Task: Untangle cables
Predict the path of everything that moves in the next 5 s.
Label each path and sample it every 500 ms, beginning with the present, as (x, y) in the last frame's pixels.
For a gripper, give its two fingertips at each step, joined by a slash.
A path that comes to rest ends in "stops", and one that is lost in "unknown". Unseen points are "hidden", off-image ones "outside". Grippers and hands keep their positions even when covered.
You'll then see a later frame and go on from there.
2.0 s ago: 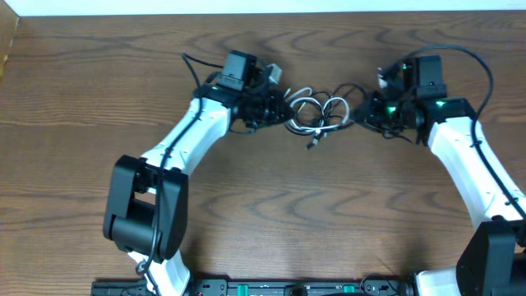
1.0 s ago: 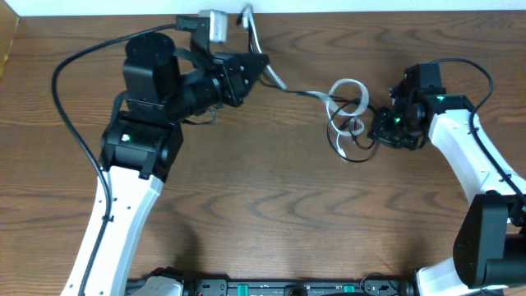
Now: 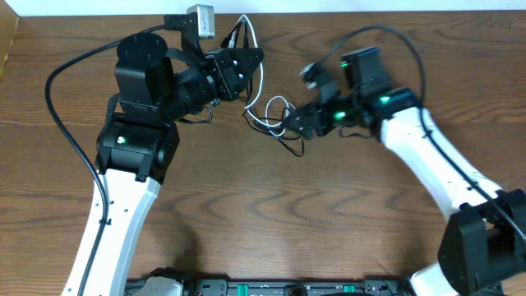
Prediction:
white cable: (261, 89) (256, 91) (248, 100) (235, 105) (234, 106) (246, 127) (271, 131) (286, 123) (283, 126) (280, 128) (287, 118)
smooth black cable: (265, 111) (266, 114) (274, 118) (272, 125) (274, 132) (287, 139) (301, 132) (308, 122) stops
kinked black cable: (258, 99) (254, 101) (248, 105) (224, 101) (228, 108) (250, 128) (266, 135) (270, 130) stops
robot's left gripper: (260, 52)/(261, 52) (244, 45)/(245, 45) (179, 31)/(180, 31) (174, 32)/(175, 32) (220, 45)/(221, 45) (285, 102)/(292, 101) (300, 121)/(325, 123) (259, 121)/(286, 119) (248, 121)/(276, 119) (239, 118)/(266, 113) (240, 118)/(264, 113)
robot's right gripper: (282, 125)/(299, 114) (312, 131)/(315, 131) (385, 138)/(395, 141) (383, 137)/(412, 147) (343, 111)/(367, 102) (342, 105)/(374, 105) (350, 104)/(385, 107) (332, 95)/(362, 93) (291, 102)/(314, 104) (276, 113)/(286, 116) (279, 87)/(279, 87)

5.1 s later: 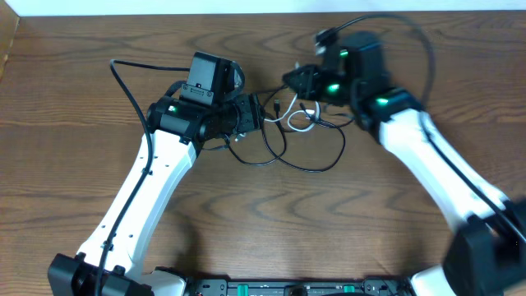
white cable: (292, 112) (312, 105) (316, 100) (319, 103) (320, 104) (317, 100) (315, 97) (309, 92) (305, 88) (301, 100) (284, 118)
kinked black cable: (270, 127) (284, 127) (291, 129) (293, 130) (294, 130) (295, 129) (296, 128) (295, 126) (293, 126) (289, 131) (289, 132)
robot's left gripper: (240, 118)/(264, 113) (239, 117)/(267, 113) (265, 101)/(294, 113) (285, 113)/(309, 132) (293, 109)/(318, 128) (306, 108)/(314, 114) (311, 93)/(312, 94) (262, 103)/(263, 103) (243, 78)/(244, 79) (251, 86)/(252, 87) (217, 127)/(218, 126)
robot's right gripper: (286, 76)/(286, 76) (308, 43)/(308, 43) (314, 34)/(314, 34) (322, 44)/(322, 44) (320, 46)/(320, 46) (320, 49)/(320, 49) (319, 49)/(319, 49) (327, 50)/(327, 50) (334, 72)/(334, 72) (335, 75)/(335, 75) (339, 95)/(339, 95)

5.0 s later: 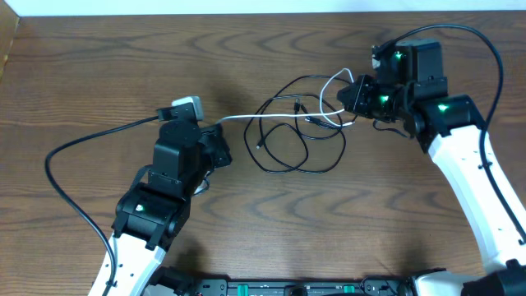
white cable: (284, 118) (273, 115) (261, 106) (254, 113) (262, 101) (292, 117) (262, 109) (250, 103) (248, 100) (255, 98) (292, 102)
robot's left gripper: (217, 127)/(218, 126) (199, 138)/(201, 137) (198, 137)/(200, 136) (199, 135)/(200, 135) (225, 100)/(227, 100) (252, 103)/(254, 104) (235, 88)/(237, 88) (218, 65)/(218, 65) (216, 60)/(217, 60) (215, 60)/(216, 60) (221, 71)/(230, 68)
robot's right gripper: (339, 95)/(339, 95) (303, 68)/(303, 68) (302, 64)/(302, 64) (274, 77)/(274, 77) (293, 73)/(293, 73) (308, 92)/(334, 89) (310, 101)/(333, 80) (277, 97)/(289, 68) (247, 87)/(255, 62) (242, 80)/(242, 80) (302, 60)/(302, 60)

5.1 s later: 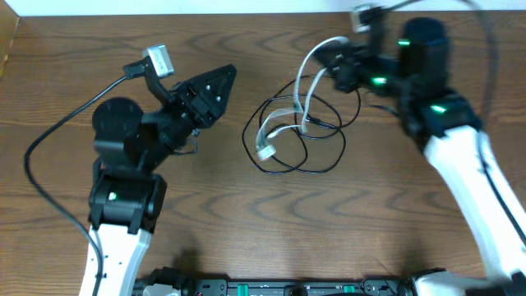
white cable: (300, 103) (445, 78) (473, 60) (483, 36) (474, 54) (472, 66) stops
robot's left gripper: (222, 72)/(235, 67) (225, 83)/(241, 74) (226, 96)/(242, 85) (226, 98)/(242, 86) (226, 102)/(243, 90) (226, 102)/(243, 90) (227, 113)/(247, 101) (225, 133)/(249, 128) (217, 135)/(242, 130) stops
robot's right gripper: (321, 49)/(321, 49) outside outside outside (514, 30)/(516, 32) (495, 41)/(524, 66) (444, 28)/(478, 45) (344, 56)/(374, 55) (296, 82)/(321, 76) (309, 109)/(326, 99) (317, 107)/(317, 107)

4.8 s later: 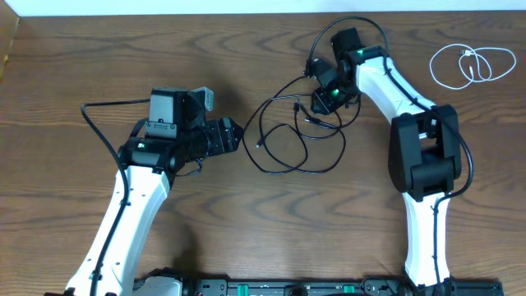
kinked black cable: (288, 132) (298, 114) (308, 97) (307, 104) (308, 116) (310, 116) (324, 101) (273, 118) (258, 125) (262, 125) (265, 126)
robot's left gripper: (217, 136)/(242, 131) (217, 136)/(242, 131) (227, 120)/(257, 118) (251, 99)/(282, 106) (270, 87)/(298, 97) (280, 81)/(282, 81) (279, 94)/(280, 95) (263, 78)/(264, 79) (261, 71)/(262, 72) (259, 68)/(261, 69) (260, 78)/(261, 78)
robot's right gripper: (314, 109)/(320, 105) (311, 97)/(311, 97) (326, 51)/(326, 51) (321, 65)/(321, 65) (321, 78)/(321, 78) (325, 84)/(325, 84) (384, 56)/(384, 56) (382, 66)/(417, 62) (341, 75)/(364, 62) (305, 84)/(312, 60) (264, 88)/(264, 62)

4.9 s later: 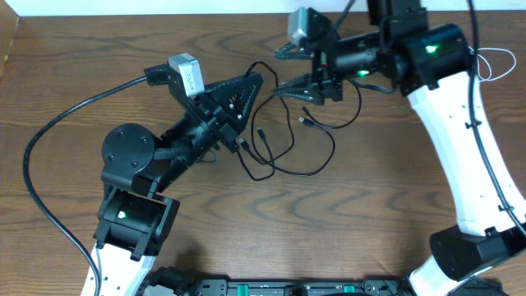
kinked black cable: (265, 127) (266, 119) (326, 84) (418, 85) (501, 121) (507, 132) (510, 152) (490, 146) (487, 133) (485, 125) (485, 125)
robot's left gripper: (259, 76)/(260, 77) (260, 80)/(263, 82) (258, 87)/(273, 92) (260, 96)/(275, 98) (261, 98)/(275, 100) (261, 99)/(275, 100) (261, 99)/(275, 100) (261, 99)/(275, 100) (262, 99)/(276, 100) (256, 117)/(273, 118) (220, 119)/(240, 116)
robot's right gripper: (273, 90)/(274, 59) (258, 59)/(258, 59) (313, 11)/(313, 11) outside outside outside outside (494, 137)/(513, 162) outside (494, 54)/outside (364, 74)/(393, 61)

